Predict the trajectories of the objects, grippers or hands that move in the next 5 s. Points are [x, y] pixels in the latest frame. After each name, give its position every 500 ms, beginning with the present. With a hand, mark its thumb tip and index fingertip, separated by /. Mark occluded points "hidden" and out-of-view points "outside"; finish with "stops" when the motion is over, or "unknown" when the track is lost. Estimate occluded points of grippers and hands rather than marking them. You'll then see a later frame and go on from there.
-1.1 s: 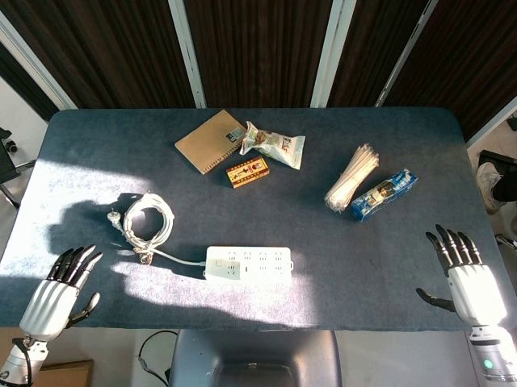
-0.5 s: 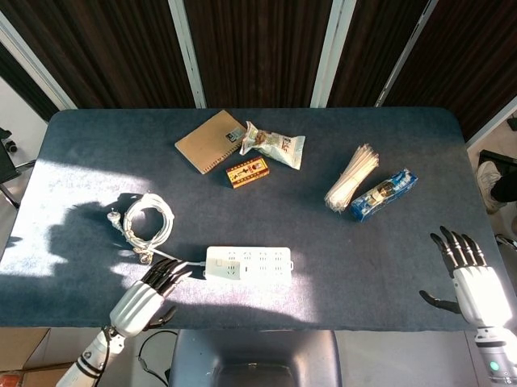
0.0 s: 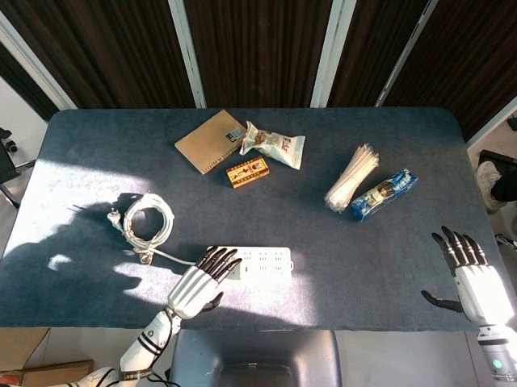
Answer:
white plug adapter: [228, 270] hidden hidden hidden hidden hidden hidden hidden [237, 266] [176, 260] [145, 261]
left robot hand: [222, 293]/[242, 260] [237, 291]/[257, 260] [245, 286]/[264, 255] [246, 282]/[264, 250] [246, 283]/[261, 260] [248, 283]/[261, 264] [252, 282]/[263, 265] [252, 283]/[262, 262] [240, 280]/[250, 255] [185, 270]/[191, 249] [152, 275]/[158, 251]
right robot hand: [422, 292]/[432, 234] [423, 293]/[434, 234] [426, 293]/[438, 234] [426, 293]/[437, 234] [399, 290]/[397, 234] [347, 271]/[327, 240] [310, 277]/[285, 257] [300, 285]/[274, 267] [307, 283]/[282, 262] [343, 264]/[324, 231] [370, 259]/[356, 223]

